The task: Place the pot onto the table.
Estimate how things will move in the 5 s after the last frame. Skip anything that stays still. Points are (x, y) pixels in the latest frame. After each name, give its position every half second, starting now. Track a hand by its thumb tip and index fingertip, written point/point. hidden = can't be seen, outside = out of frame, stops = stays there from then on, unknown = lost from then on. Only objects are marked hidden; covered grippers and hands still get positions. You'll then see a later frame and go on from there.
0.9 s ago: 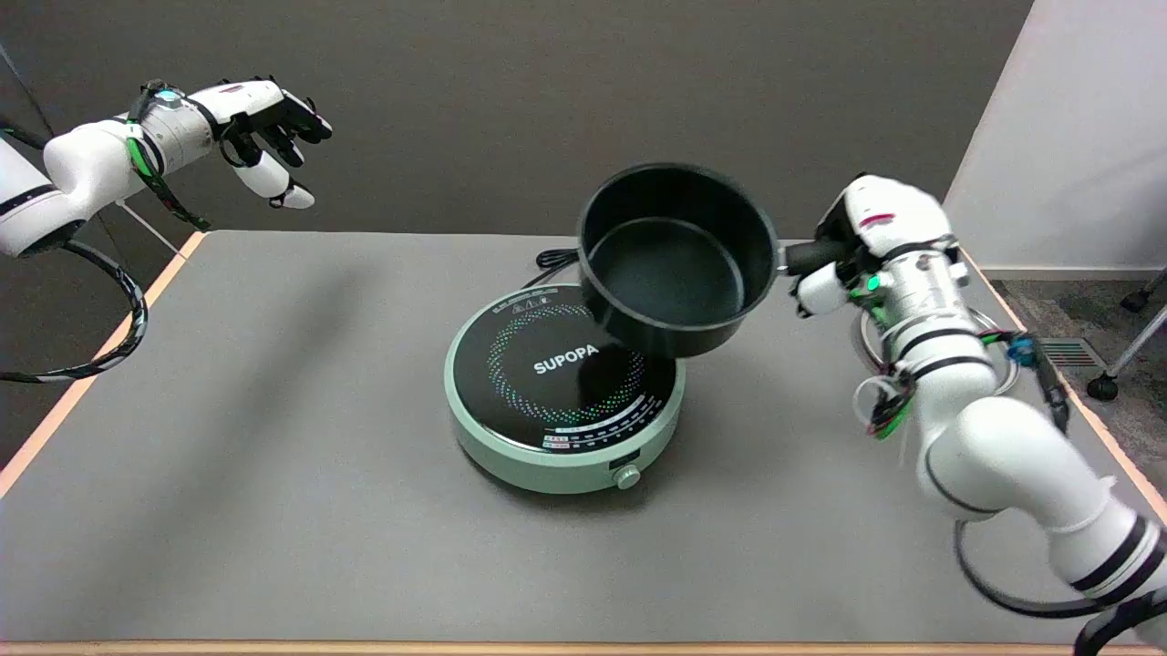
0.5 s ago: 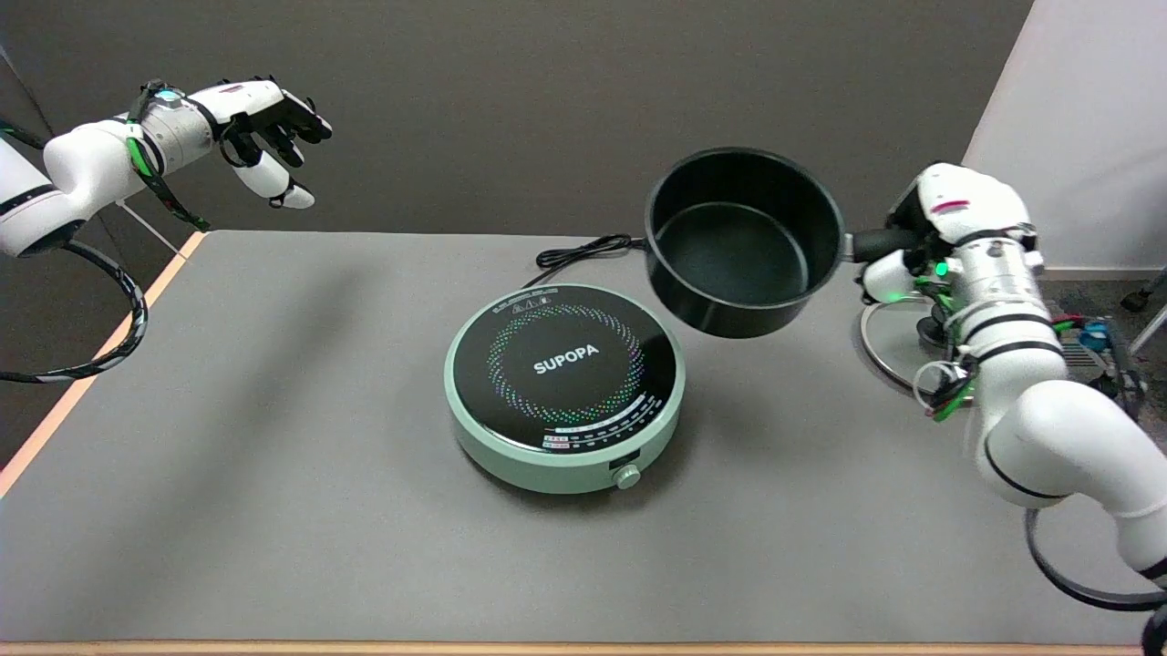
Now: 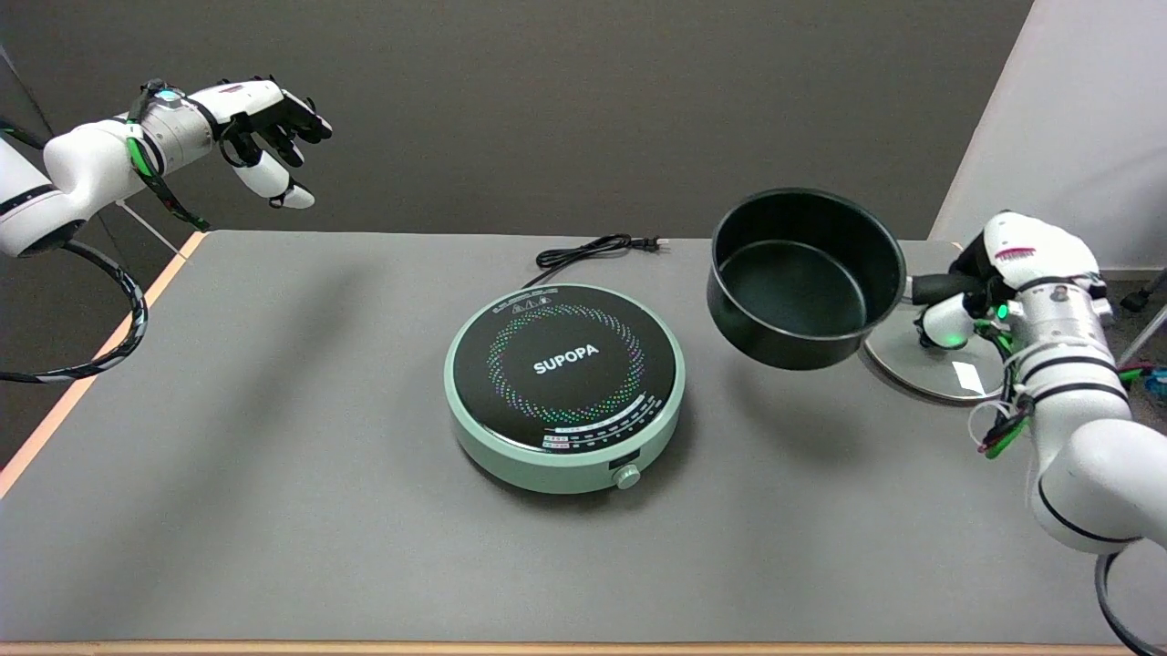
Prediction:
black saucepan: (817, 279) (816, 305) (810, 328) (811, 344) (809, 350) (808, 354) stops
right robot hand: (924, 337)/(954, 284) (924, 362)/(950, 313) (917, 384)/(939, 337) (917, 403)/(939, 354) (914, 408)/(939, 358) (914, 412)/(939, 361) (911, 415)/(940, 352) (908, 418)/(940, 333) (904, 421)/(941, 315) (898, 362)/(992, 239) (893, 326)/(1023, 193)

